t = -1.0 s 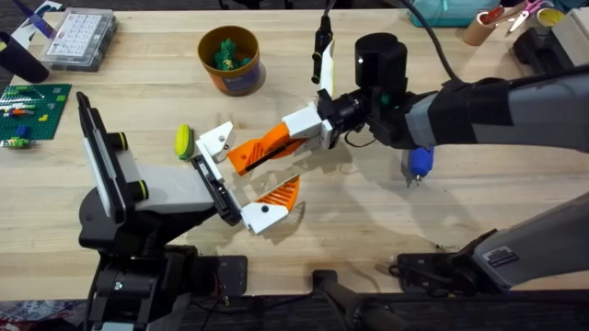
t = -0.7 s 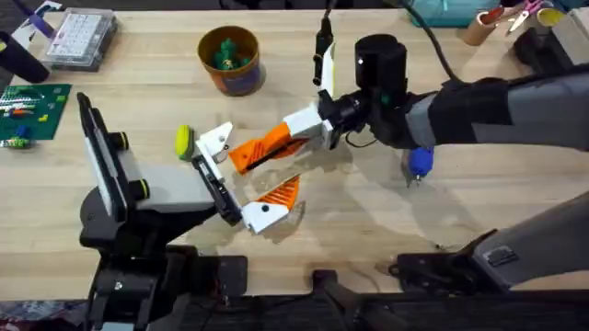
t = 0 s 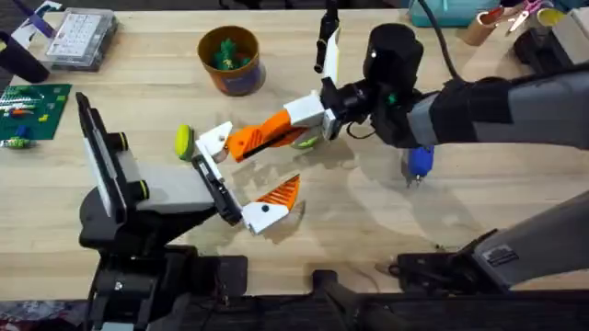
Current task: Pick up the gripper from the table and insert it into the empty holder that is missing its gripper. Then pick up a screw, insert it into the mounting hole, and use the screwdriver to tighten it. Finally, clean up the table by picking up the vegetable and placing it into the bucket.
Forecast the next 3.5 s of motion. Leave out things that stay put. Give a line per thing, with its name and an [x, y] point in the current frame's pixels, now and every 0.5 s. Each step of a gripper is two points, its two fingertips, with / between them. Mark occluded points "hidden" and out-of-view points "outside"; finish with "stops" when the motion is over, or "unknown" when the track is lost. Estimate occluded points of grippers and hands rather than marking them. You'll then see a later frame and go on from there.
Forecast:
right gripper: [242, 154]/[248, 158] [239, 152]/[244, 156] [234, 151]/[239, 155] [228, 154]/[234, 158] stops

